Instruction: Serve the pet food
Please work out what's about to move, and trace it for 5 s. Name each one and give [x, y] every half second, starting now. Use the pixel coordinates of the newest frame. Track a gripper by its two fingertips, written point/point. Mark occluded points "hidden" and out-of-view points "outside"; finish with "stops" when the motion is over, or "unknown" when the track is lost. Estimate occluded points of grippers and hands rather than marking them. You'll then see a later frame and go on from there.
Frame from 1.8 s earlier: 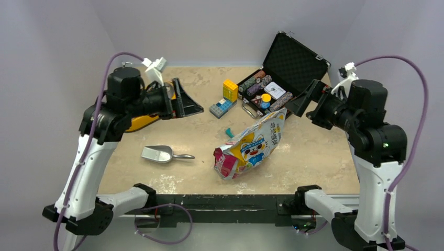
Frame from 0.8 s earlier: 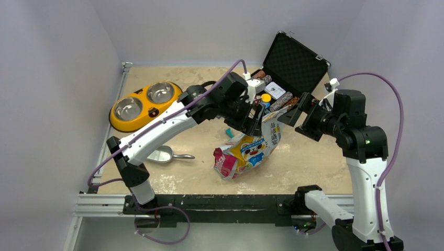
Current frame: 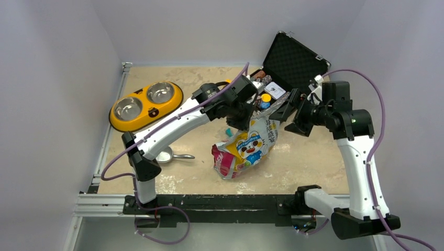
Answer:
colorful pet food bag: [246, 144] [220, 147] [215, 149] [218, 145] [221, 140] stops
robot's left gripper: [247, 130]/[247, 130] [216, 134]/[216, 134] [217, 136]/[217, 136] [220, 120]/[220, 120] [225, 120]/[226, 120] [199, 106]/[214, 104] [200, 109]/[217, 106] [210, 112]/[221, 109] [207, 117]/[222, 111] [210, 117]/[222, 112] [220, 116]/[227, 112]
robot's right gripper: [270, 117]/[284, 128] [236, 115]/[248, 126] [235, 118]/[248, 124] [236, 112]/[250, 116] [236, 117]/[249, 119] [232, 114]/[245, 116] [225, 113]/[231, 114] [224, 118]/[224, 118] [225, 122]/[231, 122] [229, 122]/[229, 122] [231, 122]/[231, 122]

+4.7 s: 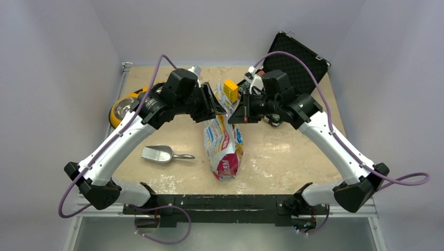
robot's left gripper: [216, 116]/[225, 111] [223, 117]/[230, 113] [228, 116]/[228, 116] [226, 116]/[226, 116] [225, 117]/[225, 117] [223, 117]/[223, 117] [216, 125]/[216, 125] [213, 114]/[223, 108] [210, 91]/[220, 87] [211, 92]/[221, 88] [213, 93]/[222, 90]
robot's right gripper: [229, 122]/[229, 122] [231, 122]/[231, 122] [231, 122]/[231, 122] [230, 117]/[231, 117] [228, 116]/[232, 116] [228, 119]/[228, 119] [239, 119]/[239, 119] [233, 119]/[233, 119] stops

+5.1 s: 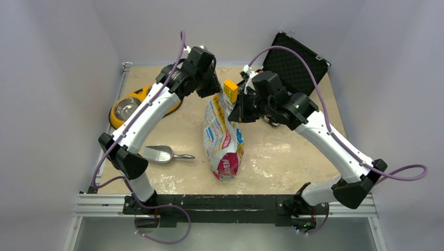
robot's left gripper: [214, 92]/[221, 90] [218, 92]/[218, 92] [220, 93]/[220, 93] [220, 93]/[220, 93] [220, 94]/[220, 94] [221, 95]/[221, 95] [222, 95]/[222, 95] [221, 96]/[221, 96] [219, 98]/[219, 98] [203, 104]/[203, 104] [209, 104]/[219, 96]
robot's right gripper: [229, 119]/[229, 119] [225, 112]/[227, 112] [221, 87]/[223, 87] [221, 93]/[223, 94] [222, 100]/[227, 100] [220, 87]/[224, 88] [220, 89]/[224, 90] [221, 91]/[224, 91] [218, 95]/[219, 95] [229, 92]/[230, 92] [226, 92]/[226, 92]

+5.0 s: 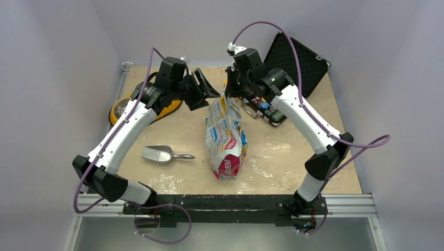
colorful pet food bag: [225, 137] [225, 137] [225, 137] [224, 137] [223, 137] [222, 138] [222, 138] [222, 138] [225, 137] [239, 130] [254, 123]
robot's left gripper: [209, 103]/[219, 95] [213, 102]/[222, 96] [215, 101]/[222, 98] [216, 102]/[216, 102] [216, 104]/[216, 104] [217, 105]/[217, 105] [215, 104]/[215, 104] [213, 108]/[213, 108] [209, 123]/[215, 120] [213, 118]/[213, 118] [233, 103]/[233, 103]
robot's right gripper: [226, 93]/[226, 93] [222, 94]/[222, 94] [222, 93]/[222, 93] [228, 93]/[228, 93] [223, 102]/[228, 102] [222, 115]/[230, 114] [217, 123]/[223, 122] [238, 127]/[238, 126] [233, 126]/[233, 126] [238, 123]/[238, 123] [270, 109]/[270, 109]

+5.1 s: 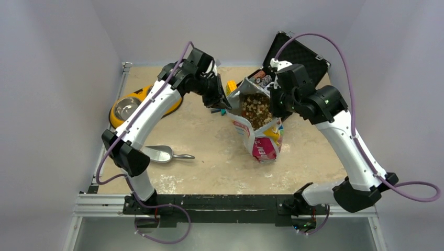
colorful pet food bag: [257, 121] [253, 126] [250, 130] [251, 130] [259, 130] [277, 139] [256, 150] [257, 151] [258, 151] stops
metal scoop: [163, 155] [163, 155] [163, 155] [163, 155] [163, 155] [163, 155] [166, 153] [183, 145] [200, 136] [207, 136] [208, 136]
robot's left gripper: [231, 108]/[231, 108] [226, 116]/[226, 116] [227, 116]/[227, 116] [227, 116]/[227, 116] [201, 117]/[213, 112] [181, 149]/[195, 143] [188, 171]/[194, 154] [187, 165]/[188, 153] [207, 153]/[210, 150] [205, 157]/[217, 154] [208, 159]/[217, 150]
robot's right gripper: [270, 110]/[270, 110] [246, 119]/[266, 116] [251, 116]/[268, 114] [257, 109]/[257, 109] [285, 108]/[285, 108] [278, 113]/[278, 113] [242, 139]/[242, 139] [246, 140]/[246, 140] [248, 140]/[248, 140] [249, 139]/[249, 139] [251, 140]/[251, 140]

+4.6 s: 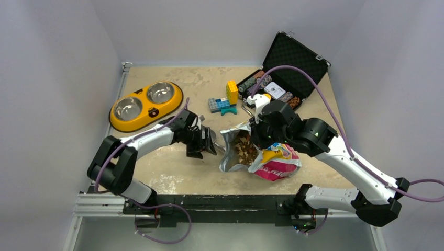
colorful pet food bag: [259, 151] [261, 152] [262, 153] [262, 153] [262, 153] [262, 153] [262, 153] [256, 149] [250, 146] [250, 149] [250, 150]
metal scoop: [208, 137] [208, 135] [205, 134] [205, 133] [205, 133] [205, 133] [202, 135] [191, 139] [190, 156] [209, 150] [225, 148]
robot's left gripper: [203, 157]/[215, 154] [210, 152]/[216, 144] [198, 137]/[208, 127] [192, 148]/[204, 138] [205, 147]/[209, 142] [204, 149]/[208, 145] [209, 152]/[210, 150] [195, 148]/[197, 146] [181, 185]/[184, 184] [201, 165]/[204, 163] [221, 164]/[225, 161]
robot's right gripper: [250, 140]/[250, 140] [252, 140]/[252, 140] [257, 142]/[257, 142] [256, 141]/[256, 141] [256, 141]/[256, 141] [255, 141]/[255, 141] [255, 141]/[255, 141] [252, 127]/[252, 127] [241, 123]/[241, 123] [239, 133]/[239, 133] [239, 135]/[239, 135]

